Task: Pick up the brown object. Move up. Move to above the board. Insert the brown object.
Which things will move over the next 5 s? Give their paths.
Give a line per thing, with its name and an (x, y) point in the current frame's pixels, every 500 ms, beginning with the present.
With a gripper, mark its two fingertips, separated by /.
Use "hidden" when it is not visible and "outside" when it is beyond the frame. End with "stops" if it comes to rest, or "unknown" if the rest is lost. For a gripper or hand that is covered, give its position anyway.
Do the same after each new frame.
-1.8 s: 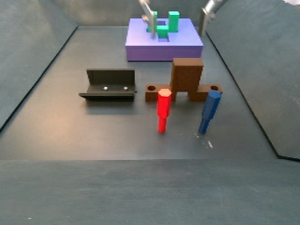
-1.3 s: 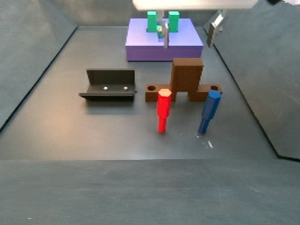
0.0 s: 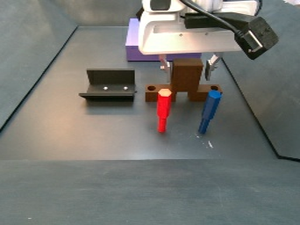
brown T-shaped block with two holes: (185, 81) (185, 81) (185, 80) (186, 79) (187, 77) (188, 75) (193, 45) (200, 18) hidden hidden hidden
gripper: (168, 79)/(204, 77) (168, 78)/(204, 77) (174, 77)/(197, 76) (177, 75)/(193, 74) (181, 71)/(197, 71) (179, 71)/(195, 70) (181, 51)/(198, 51) outside outside outside outside

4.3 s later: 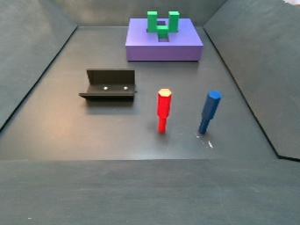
brown T-shaped block with two holes: hidden hidden hidden hidden (170, 3) (163, 6) (163, 6) (165, 6) (165, 11) (163, 17) (163, 19)
gripper: outside outside outside outside outside outside outside outside outside (161, 3)/(161, 7) (161, 6)/(162, 10)

